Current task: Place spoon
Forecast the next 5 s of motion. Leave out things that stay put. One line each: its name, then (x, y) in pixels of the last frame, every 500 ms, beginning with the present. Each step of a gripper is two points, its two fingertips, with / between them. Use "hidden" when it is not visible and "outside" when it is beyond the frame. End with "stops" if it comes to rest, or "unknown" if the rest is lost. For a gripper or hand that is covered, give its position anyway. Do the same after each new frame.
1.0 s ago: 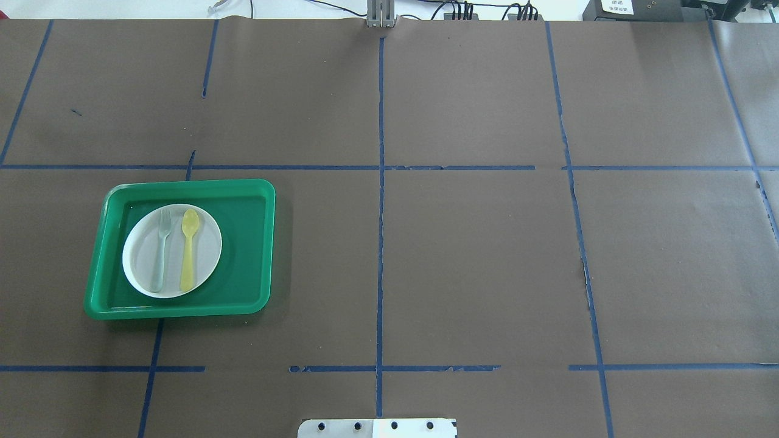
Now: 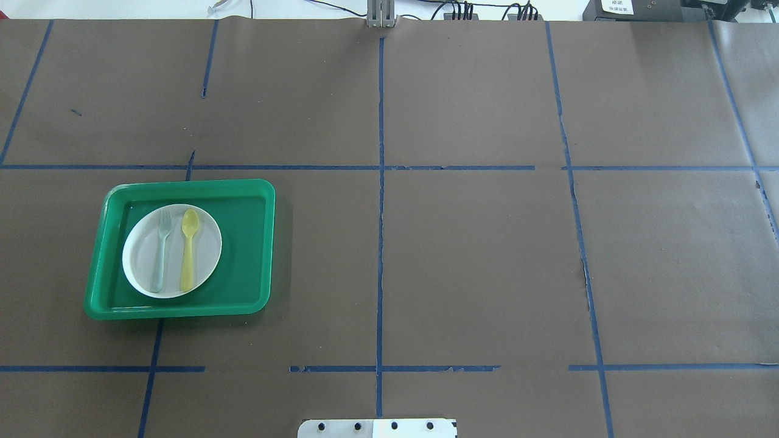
yellow plastic spoon: (189, 248) (189, 248) (189, 248) (189, 248) (189, 248) (189, 248) (189, 249) (189, 249) (186, 237) (218, 223) (238, 237)
robot's left gripper: outside (33, 177)/(82, 180) (132, 216)/(178, 215) (158, 237)/(189, 237) (168, 249)/(195, 249) (174, 255)/(200, 255) (180, 257)/(197, 257) (182, 258)/(194, 258) (184, 248)/(193, 248) (217, 230)/(226, 229) (235, 248)/(244, 246)

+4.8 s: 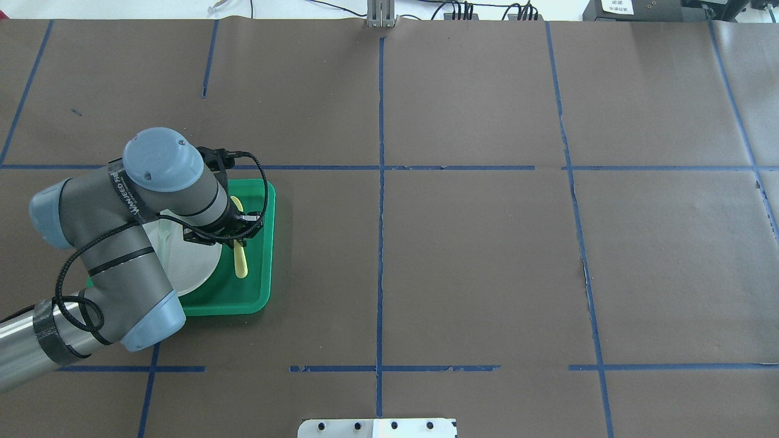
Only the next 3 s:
robot's left gripper: (233, 244)/(242, 242) (225, 246)/(251, 241) (190, 208)/(239, 201) (17, 147)/(71, 155) outside outside outside

